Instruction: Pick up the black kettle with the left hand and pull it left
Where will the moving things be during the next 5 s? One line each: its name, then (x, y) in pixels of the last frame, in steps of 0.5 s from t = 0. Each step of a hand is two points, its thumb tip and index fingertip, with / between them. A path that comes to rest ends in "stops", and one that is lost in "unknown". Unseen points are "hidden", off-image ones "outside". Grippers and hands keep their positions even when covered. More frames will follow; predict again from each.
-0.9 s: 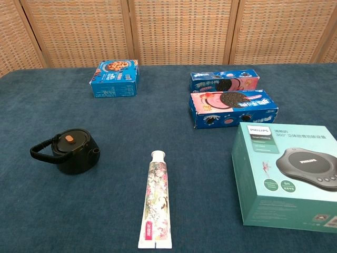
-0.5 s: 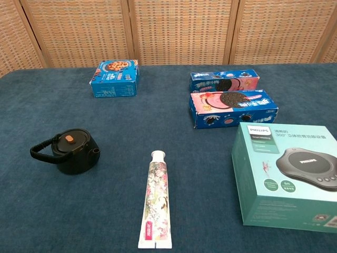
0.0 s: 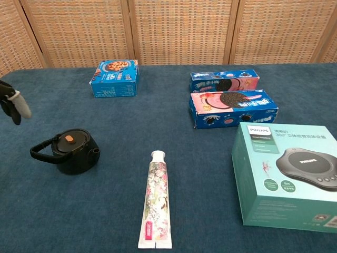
black kettle: (72, 151) (72, 151) (72, 151) (72, 151) (72, 152) (72, 152) (72, 153) (65, 159) (52, 161) (24, 170) (21, 163)
left robot hand: (0, 150)/(29, 117) (27, 172)/(62, 138) (24, 182)/(56, 152) (20, 183)/(51, 156) (20, 193)/(52, 161) (19, 204)/(51, 173) (21, 211)/(48, 183) (19, 207)/(13, 180) (23, 198)/(0, 162) (24, 163)/(0, 143) (16, 124)/(0, 138)

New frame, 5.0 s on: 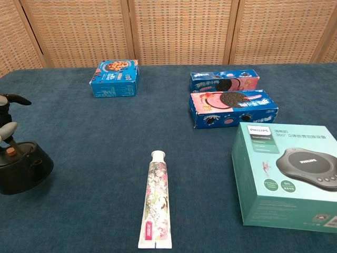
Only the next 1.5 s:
black kettle: (21, 163) (25, 160) (3, 169) (9, 151)
left robot hand: (16, 124)/(0, 138) (14, 118)/(0, 133) (13, 122)/(0, 137) (20, 103)/(0, 118)

